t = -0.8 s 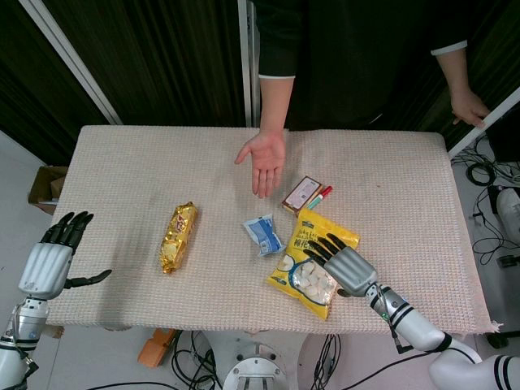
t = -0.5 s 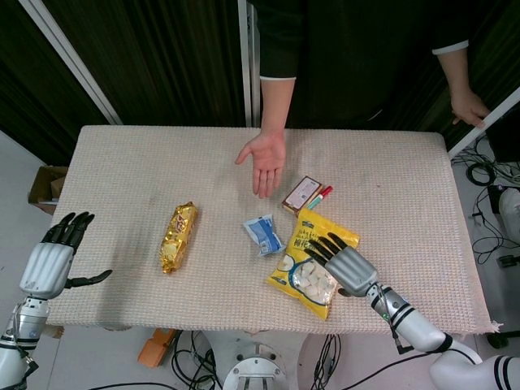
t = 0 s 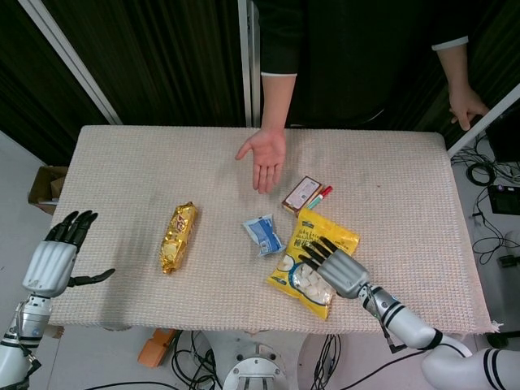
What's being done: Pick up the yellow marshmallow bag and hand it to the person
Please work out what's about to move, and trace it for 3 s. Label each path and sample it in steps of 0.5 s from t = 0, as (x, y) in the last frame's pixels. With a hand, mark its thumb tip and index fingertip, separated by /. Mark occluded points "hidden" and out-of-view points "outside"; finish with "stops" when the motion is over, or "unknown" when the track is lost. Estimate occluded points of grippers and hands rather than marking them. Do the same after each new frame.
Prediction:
yellow marshmallow bag: (313, 262) (310, 261) (316, 262) (305, 207) (297, 182) (289, 162) (285, 163)
left robot hand: (115, 270)/(97, 214) (110, 268)/(90, 213) (108, 269)/(89, 213) (110, 268)/(92, 212) (106, 266)/(86, 210) (102, 264)/(82, 208) (102, 265)/(81, 209)
right robot hand: (327, 290)/(299, 257) (310, 285)/(282, 254) (306, 275)/(294, 258) (301, 222)/(289, 204) (294, 202)/(274, 171) (293, 188)/(267, 144) (311, 193)/(284, 142)
human hand on the left: (236, 158)/(255, 189) (236, 160)/(256, 191) (240, 164)/(259, 195) (245, 171)/(266, 201) (249, 164)/(270, 196) (253, 157)/(273, 192) (253, 156)/(273, 192)

